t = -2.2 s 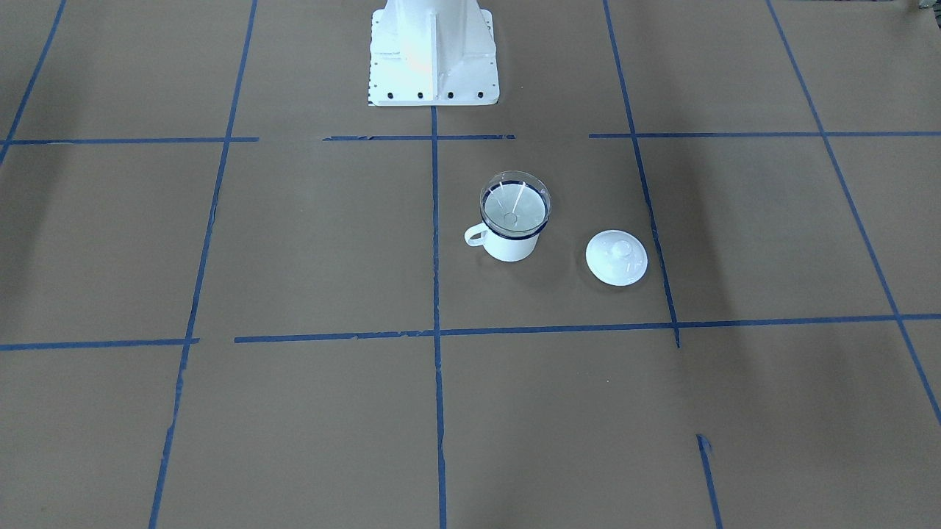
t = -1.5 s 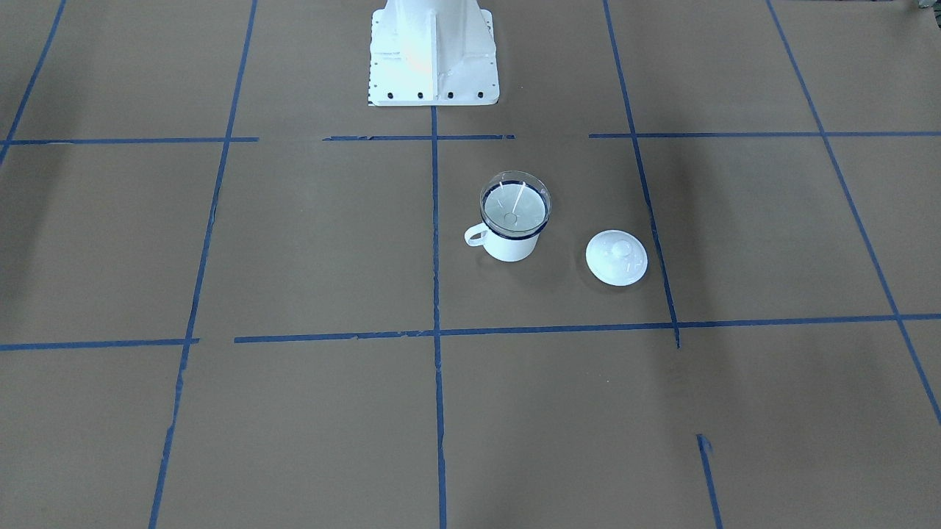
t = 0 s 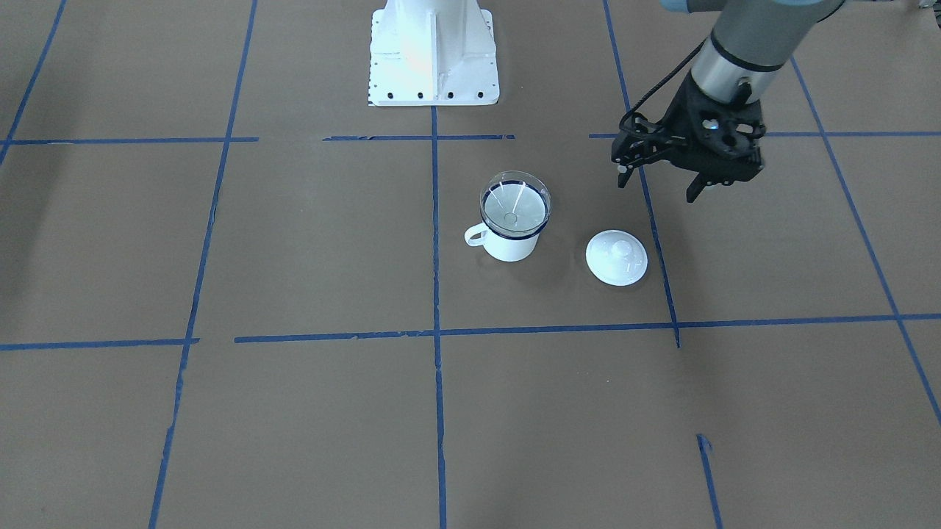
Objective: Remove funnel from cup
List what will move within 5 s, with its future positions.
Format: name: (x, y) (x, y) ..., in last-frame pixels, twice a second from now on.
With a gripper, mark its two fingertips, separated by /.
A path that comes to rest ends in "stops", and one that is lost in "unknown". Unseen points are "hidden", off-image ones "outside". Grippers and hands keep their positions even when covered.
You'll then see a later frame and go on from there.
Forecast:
clear plastic funnel: (515, 209) (515, 209) (515, 209) (515, 209) (514, 206) (512, 202) (510, 197) (543, 191) (582, 206) (620, 306) (612, 328)
robot's left gripper: (687, 198)/(624, 185) (620, 207)/(562, 196) (587, 205)/(532, 196) (562, 218)/(528, 213) (551, 222)/(534, 219) (542, 217)/(540, 217) (546, 204)/(544, 203) (593, 188)/(591, 187) (627, 214)/(624, 213) (675, 315)/(672, 314) (682, 367)/(679, 366)

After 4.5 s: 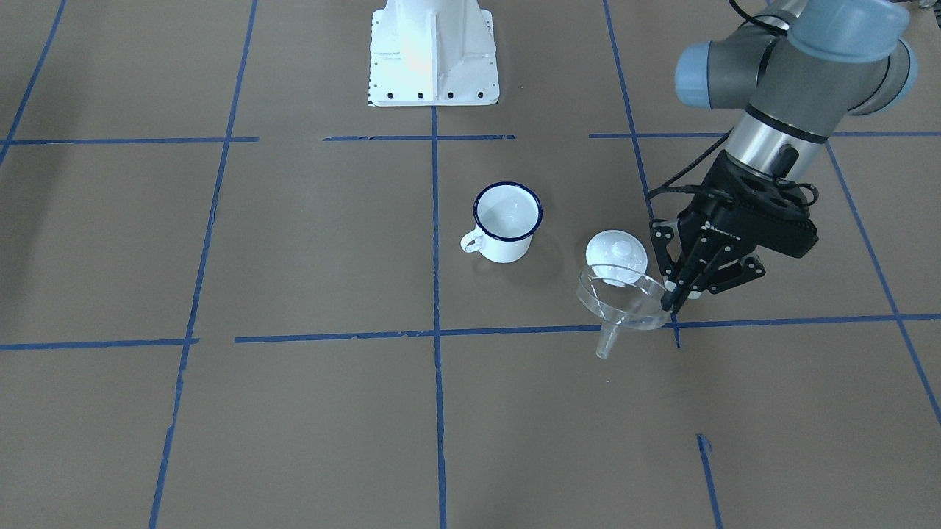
clear plastic funnel: (620, 304) (613, 326) (605, 348) (604, 362) (608, 370) stops
robot's left gripper: (670, 308)/(667, 307) (686, 366)/(683, 365) (643, 353)/(640, 353) (638, 353)/(636, 353) (647, 364)/(645, 364) (659, 367)/(635, 364) (672, 359)/(620, 349) (677, 317)/(625, 304) (665, 270)/(611, 261) (651, 255)/(598, 251) (653, 259)/(602, 257)

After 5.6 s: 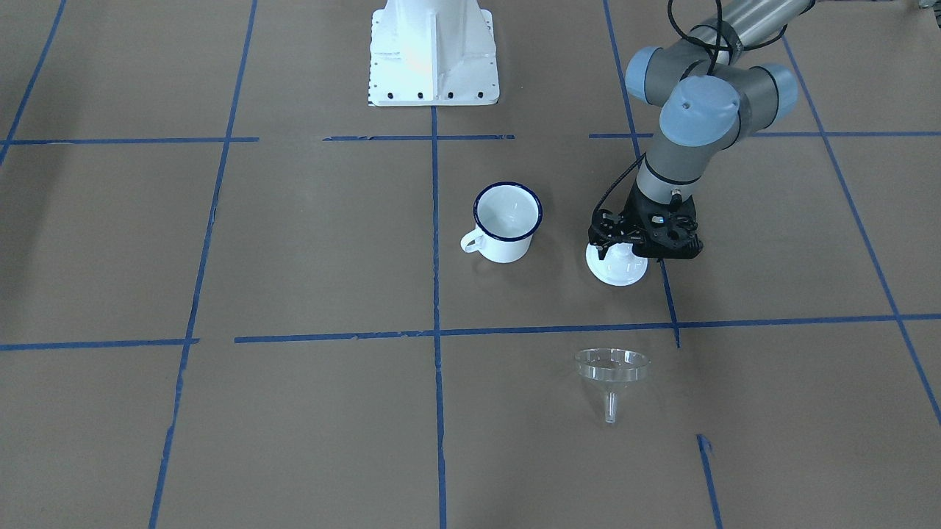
white round lid: (616, 257) (616, 257) (616, 257) (616, 257) (616, 257) (616, 257) (619, 250) (624, 240) (624, 225) (605, 189) (568, 180)
robot's left gripper: (655, 259)/(604, 257) (655, 259)/(605, 257) (652, 259)/(608, 257) (649, 258)/(609, 257) (645, 255)/(605, 254) (640, 253)/(604, 251) (634, 253)/(610, 251) (632, 241)/(613, 240) (651, 218)/(630, 217) (644, 171)/(621, 171) (570, 165)/(548, 167)

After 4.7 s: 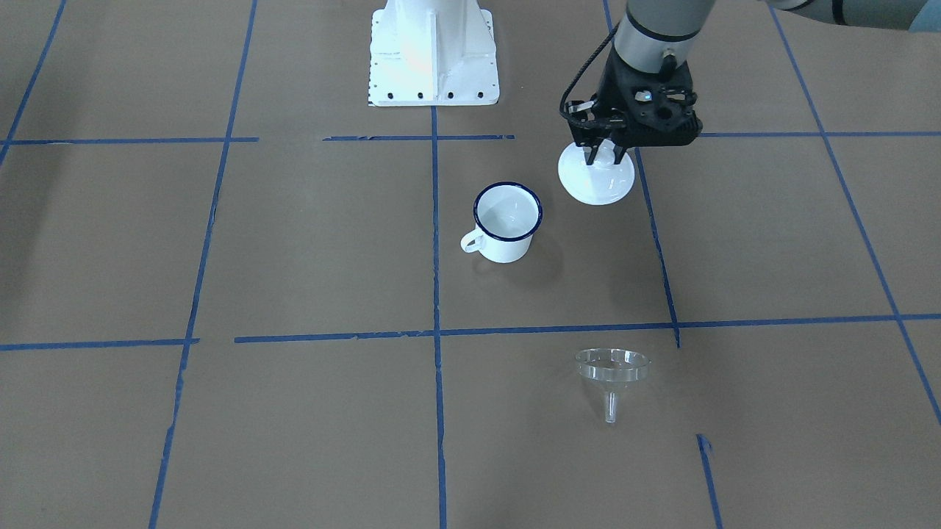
white round lid: (595, 172) (542, 188) (506, 198) (505, 198) (505, 198) (503, 198) (502, 198) (504, 200) stops
robot's left gripper: (614, 162)/(591, 162) (541, 179)/(519, 181) (518, 190)/(497, 192) stops

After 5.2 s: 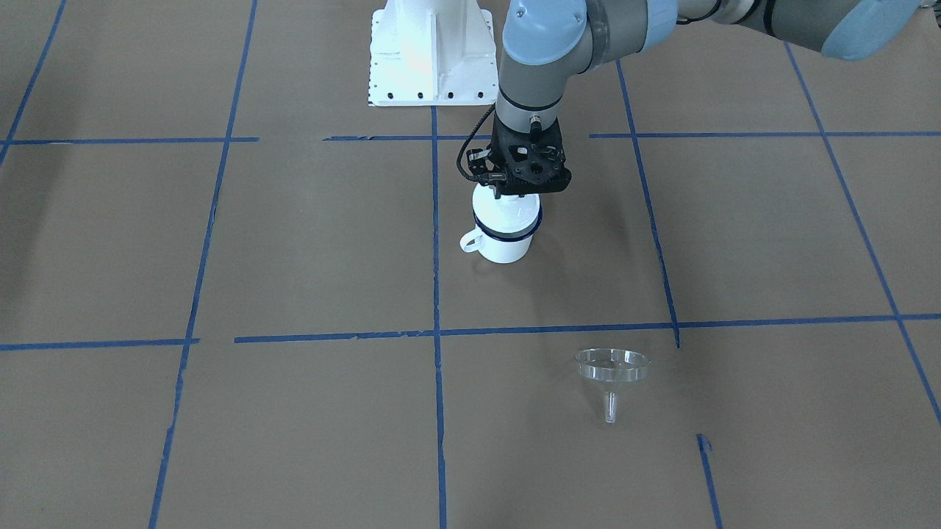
robot's left gripper: (520, 195)/(499, 197) (520, 196)/(498, 197) (537, 191)/(483, 195) (533, 189)/(479, 192) (517, 182)/(463, 184) (508, 183)/(456, 185) (505, 185)/(453, 187) (513, 172)/(461, 170) (587, 189)/(530, 184) (748, 248)/(682, 234) outside/(884, 236)

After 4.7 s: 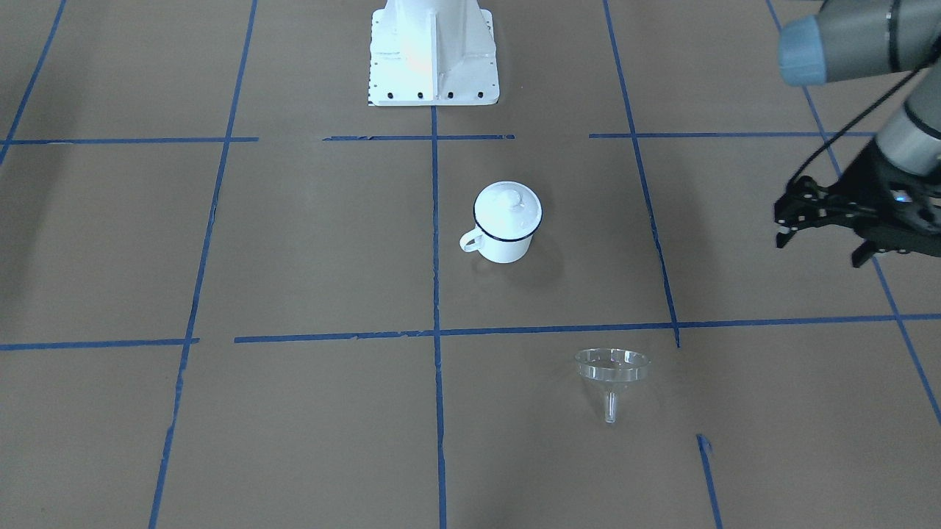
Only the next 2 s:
robot's left gripper: (846, 261)/(777, 243) outside outside outside outside

